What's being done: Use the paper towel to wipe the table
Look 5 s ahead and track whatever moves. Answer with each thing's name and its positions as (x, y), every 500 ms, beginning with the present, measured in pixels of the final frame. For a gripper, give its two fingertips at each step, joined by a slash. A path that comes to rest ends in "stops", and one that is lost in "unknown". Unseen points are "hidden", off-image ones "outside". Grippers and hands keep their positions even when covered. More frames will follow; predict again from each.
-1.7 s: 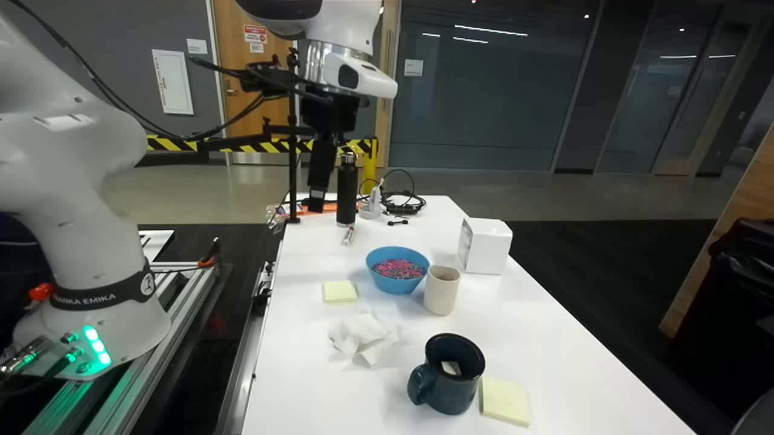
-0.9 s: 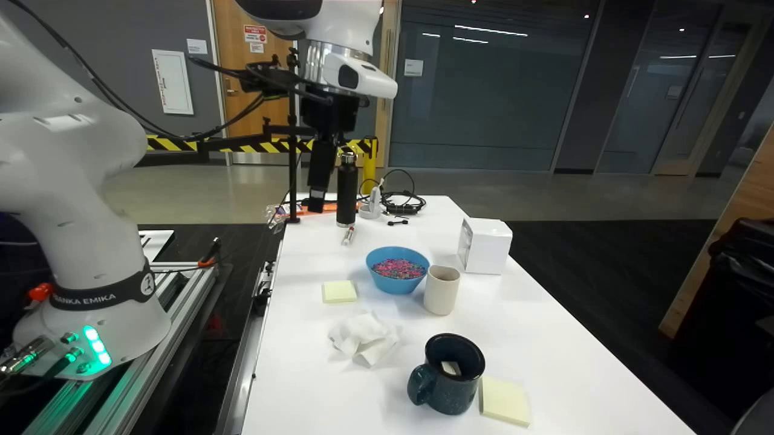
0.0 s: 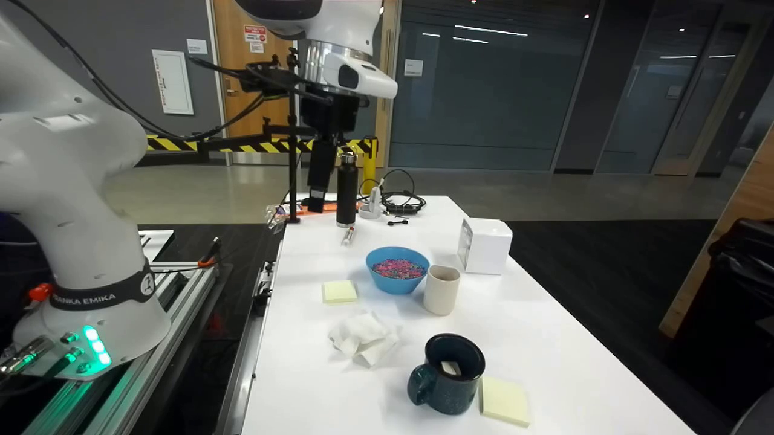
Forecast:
gripper: (316, 212)/(322, 194) (316, 212)/(322, 194) (316, 212)/(322, 194) (316, 212)/(322, 194) (316, 212)/(322, 193) (337, 197)/(342, 184) (340, 187)/(346, 178) (321, 205)/(331, 191) (322, 218)/(338, 203) (323, 226)/(343, 211) (342, 233)/(359, 215)

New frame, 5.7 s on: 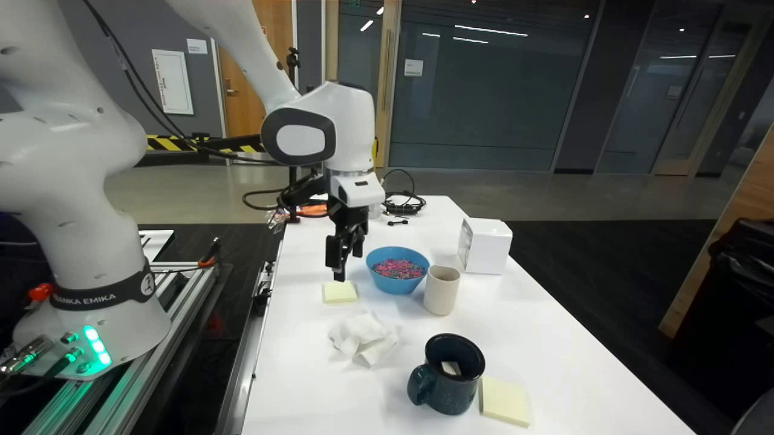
white paper towel: (364, 338) (364, 338) (364, 338) (364, 338) (366, 340) (368, 342) (374, 338) (377, 335) (377, 326) (377, 314) (376, 303)
gripper: (341, 280)/(358, 258) (344, 302)/(363, 278) (344, 308)/(363, 283) (347, 327)/(365, 301) (357, 338)/(375, 311) (359, 346)/(377, 319) (365, 350)/(377, 331) (375, 342)/(378, 338) (377, 346)/(378, 345) (377, 357)/(378, 355) (377, 307)/(377, 306)

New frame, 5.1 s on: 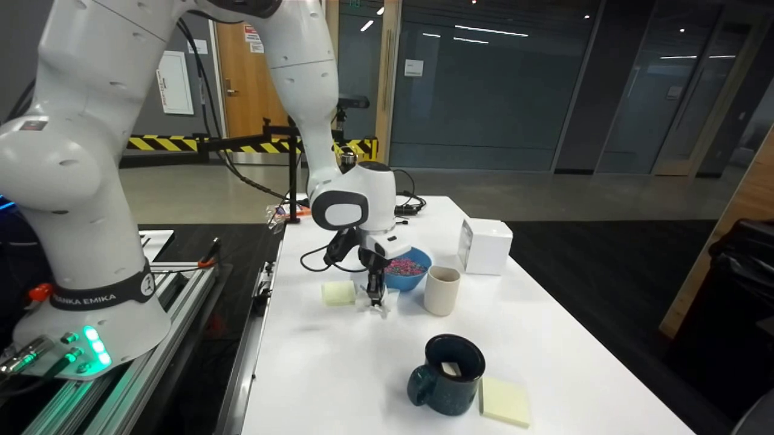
white paper towel: (376, 300) (384, 324) (384, 328) (382, 315) (383, 329) (379, 314) (378, 306) (381, 317) (383, 332) (383, 335) (379, 337)
gripper: (377, 304)/(378, 303) (385, 335)/(386, 334) (384, 330)/(385, 329) (383, 317)/(383, 316) (385, 341)/(385, 340) (384, 335)/(384, 334) (377, 310)/(377, 309) (382, 322)/(382, 321) (386, 339)/(387, 338) (384, 343)/(387, 337) (370, 360)/(381, 339)

